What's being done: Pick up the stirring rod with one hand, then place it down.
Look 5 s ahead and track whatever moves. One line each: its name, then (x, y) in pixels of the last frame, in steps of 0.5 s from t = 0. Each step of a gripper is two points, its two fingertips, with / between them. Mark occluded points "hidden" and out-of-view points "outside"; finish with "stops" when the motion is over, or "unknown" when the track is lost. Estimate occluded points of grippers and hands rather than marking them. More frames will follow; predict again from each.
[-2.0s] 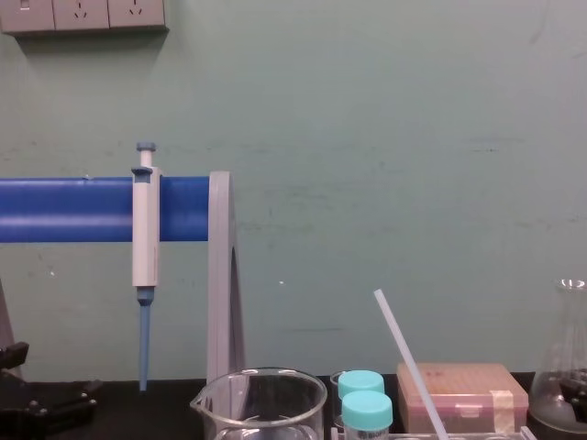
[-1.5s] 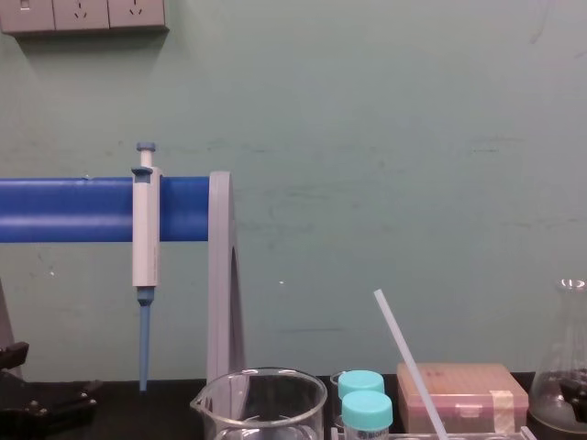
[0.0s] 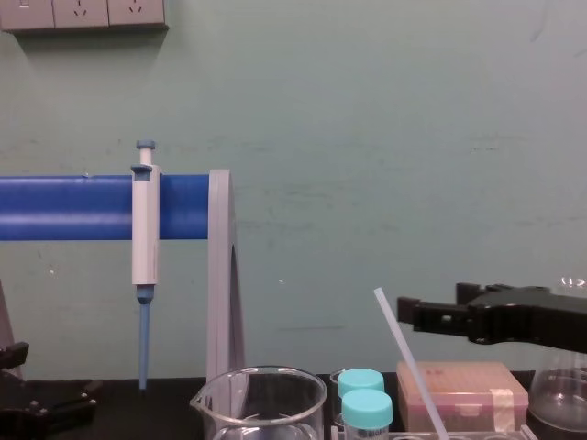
white stirring rod: (427, 400) (427, 400) (427, 400) (427, 400) (431, 399) (434, 398) (436, 394) (441, 378) (451, 348) (474, 248) (515, 193)
right black gripper: (403, 310)/(461, 293) (385, 327)/(443, 309) (368, 344)/(425, 324) (367, 346)/(424, 326) (379, 343)/(416, 329) (391, 340)/(408, 332) (396, 334)/(406, 329) (403, 313)/(413, 308) (421, 280)/(431, 275) (447, 178)/(457, 173) (489, 122)/(500, 117)

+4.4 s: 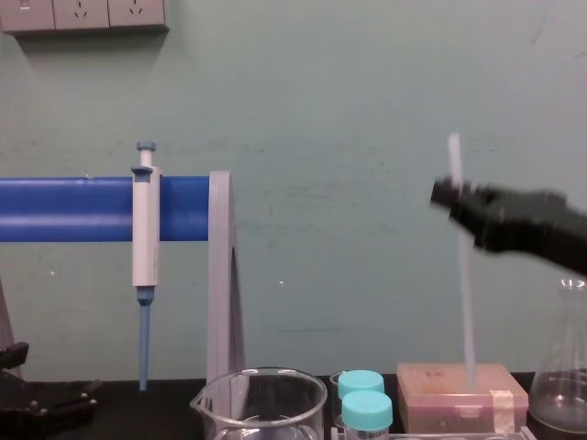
white stirring rod: (464, 263) (512, 189) (526, 210) (526, 214) (522, 217) (521, 219) (519, 222) (522, 220) (516, 224) (477, 245) (438, 267)
right black gripper: (437, 192)/(447, 188) (487, 118)/(498, 113) (499, 139)/(510, 135) (499, 144)/(510, 139) (495, 148)/(506, 143) (493, 149)/(504, 145) (492, 152)/(503, 148) (494, 150)/(505, 146) (488, 153)/(499, 149) (448, 172)/(459, 168) (408, 191)/(420, 187)

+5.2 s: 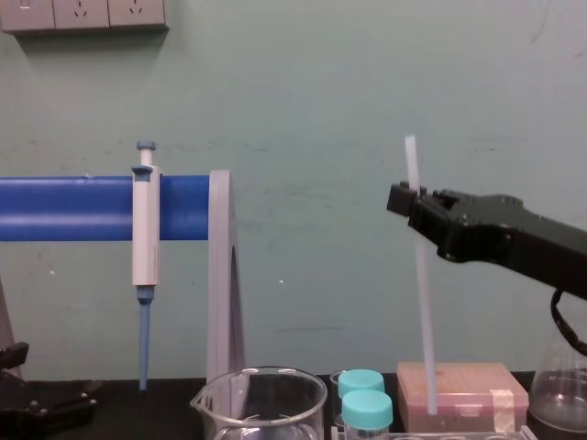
white stirring rod: (422, 275) (436, 306) (440, 324) (446, 345) (448, 362) (450, 379) (445, 391) (436, 400) stops
right black gripper: (393, 199)/(404, 194) (404, 233)/(415, 227) (407, 252)/(418, 246) (415, 275)/(426, 270) (418, 293)/(429, 288) (420, 312)/(431, 307) (419, 322)/(434, 315) (415, 326)/(437, 317) (400, 329)/(447, 313) (456, 332)/(493, 316) (511, 334)/(540, 320)

